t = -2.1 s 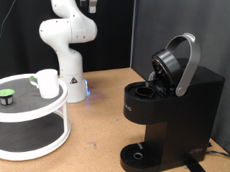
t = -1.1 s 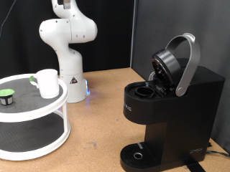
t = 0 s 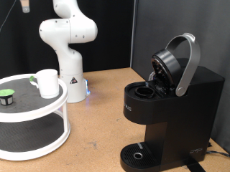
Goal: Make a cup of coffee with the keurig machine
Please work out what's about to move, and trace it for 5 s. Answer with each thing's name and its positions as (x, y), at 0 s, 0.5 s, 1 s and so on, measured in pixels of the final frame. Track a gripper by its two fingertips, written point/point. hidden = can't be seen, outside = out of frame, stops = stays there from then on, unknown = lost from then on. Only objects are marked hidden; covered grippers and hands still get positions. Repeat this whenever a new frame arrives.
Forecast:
robot gripper: (26, 12)/(26, 8) (17, 18)/(17, 13) (21, 22)/(11, 16) (22, 25)/(4, 23) (13, 34)/(0, 34) (9, 53)/(0, 53) (13, 56)/(0, 56) (10, 72)/(0, 72) (12, 85)/(0, 83) (16, 91)/(0, 89) (17, 95)/(0, 93)

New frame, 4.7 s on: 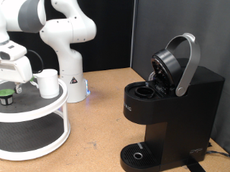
coffee pod with green lid: (6, 97) (6, 97) (6, 97) (4, 96) (3, 85) (2, 75) (22, 68) (35, 64) (55, 57) (68, 51) (77, 48)
robot gripper: (18, 93)/(0, 91) (16, 97)/(0, 94) (13, 97)/(0, 96) (11, 96)/(0, 95) (9, 85)/(0, 85) (6, 74)/(0, 75) (26, 67)/(18, 70) (37, 62)/(32, 65) (53, 55)/(54, 56) (66, 50)/(69, 49) (76, 49)/(78, 47)

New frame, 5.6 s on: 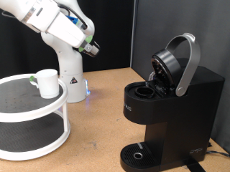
coffee pod with green lid: (90, 47) (110, 44) (121, 45) (124, 45) (129, 57) (134, 69) (138, 81) (142, 87) (144, 90) stops
robot gripper: (91, 50)/(89, 46) (113, 46)/(108, 43) (125, 48)/(119, 45) (128, 48)/(122, 45) (133, 60)/(126, 56) (137, 73)/(131, 68) (142, 84)/(136, 79) (147, 91)/(140, 85) (150, 95)/(141, 87) (153, 94)/(135, 81) (153, 90)/(134, 77)

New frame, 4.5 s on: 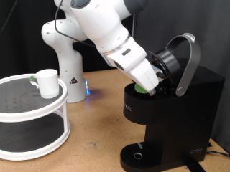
robot gripper: (153, 94)/(135, 81) (153, 90)/(134, 77) (149, 89)/(129, 75) (143, 84)/(124, 73) (143, 84)/(123, 73) (150, 79)/(130, 69) (152, 81)/(132, 70) (151, 85)/(131, 73) (151, 87)/(131, 75) (147, 85)/(129, 73) (143, 70)/(126, 61)

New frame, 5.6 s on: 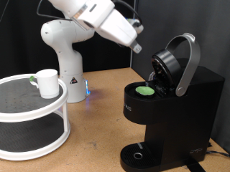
black Keurig lid with silver handle: (175, 64) (175, 64) (175, 64) (175, 64) (175, 64) (175, 64) (175, 64) (175, 64) (175, 64) (174, 65) (170, 65)
robot gripper: (139, 52)/(123, 46) (137, 37)/(121, 33) (156, 25)/(138, 21) (172, 21)/(152, 18) (189, 15)/(167, 13) (204, 19)/(181, 16) (208, 31)/(189, 26) (205, 35)/(191, 31) (200, 36)/(191, 34) (194, 37)/(190, 36) (185, 37)/(181, 35)

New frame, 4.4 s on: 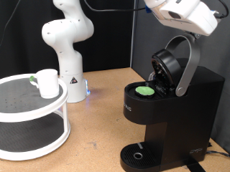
black Keurig lid with silver handle: (175, 64) (171, 65) (165, 67) (160, 70) (157, 74) (156, 77) (155, 80) (155, 82) (154, 84) stops
robot gripper: (196, 38)/(192, 36) (187, 37)/(182, 35) (174, 38)/(170, 36) (159, 42)/(156, 40) (147, 49)/(144, 47) (138, 56)/(134, 54) (133, 63)/(130, 61) (129, 71)/(127, 68) (128, 80)/(125, 77) (129, 91)/(126, 88) (129, 90)/(126, 87)

